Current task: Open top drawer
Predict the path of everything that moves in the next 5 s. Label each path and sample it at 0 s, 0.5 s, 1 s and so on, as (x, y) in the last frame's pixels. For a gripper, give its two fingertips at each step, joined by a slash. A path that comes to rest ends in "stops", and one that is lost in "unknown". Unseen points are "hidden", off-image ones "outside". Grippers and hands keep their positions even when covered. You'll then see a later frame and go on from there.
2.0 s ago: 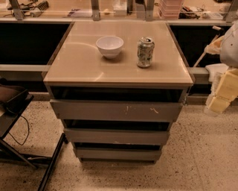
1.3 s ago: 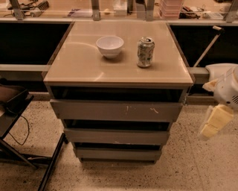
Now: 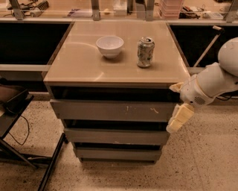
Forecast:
white gripper with yellow fingers: (170, 88)/(169, 131) (165, 86)/(159, 129) (159, 85)/(149, 128) (156, 85)/(143, 127) (156, 89)/(143, 129) (155, 91)/(142, 130) (150, 95)/(138, 132) (146, 98)/(135, 133) (145, 101)/(136, 128) (144, 104)/(137, 121) (144, 104)/(139, 118)

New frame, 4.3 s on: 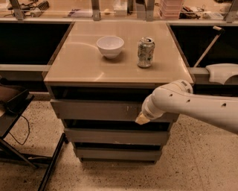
gray top drawer: (118, 98) (118, 99) (118, 100) (117, 101) (117, 101) (117, 105) (117, 106) (116, 108) (116, 111) (116, 114) (116, 118)
white gripper with yellow fingers: (144, 103)/(137, 122) (144, 104)/(139, 119) (145, 104)/(140, 116) (145, 105)/(140, 116) (145, 106)/(140, 117) (145, 110)/(140, 121) (145, 112)/(139, 123) (145, 115)/(139, 127) (145, 118)/(140, 132) (146, 122)/(140, 136) (146, 126)/(141, 141)

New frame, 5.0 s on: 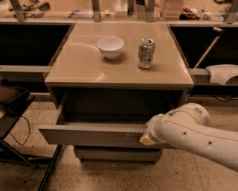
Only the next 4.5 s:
gray top drawer: (116, 118) (115, 119) (115, 121) (115, 122) (115, 123) (115, 125) (115, 126) (115, 125) (115, 124) (115, 123)
white gripper with yellow fingers: (146, 126)/(141, 141) (147, 128)/(141, 143) (147, 130)/(141, 145) (148, 131)/(141, 147) (148, 133)/(142, 149) (149, 136)/(142, 151) (149, 137)/(142, 152) (151, 133)/(142, 154) (158, 124)/(141, 160) (163, 118)/(141, 164)

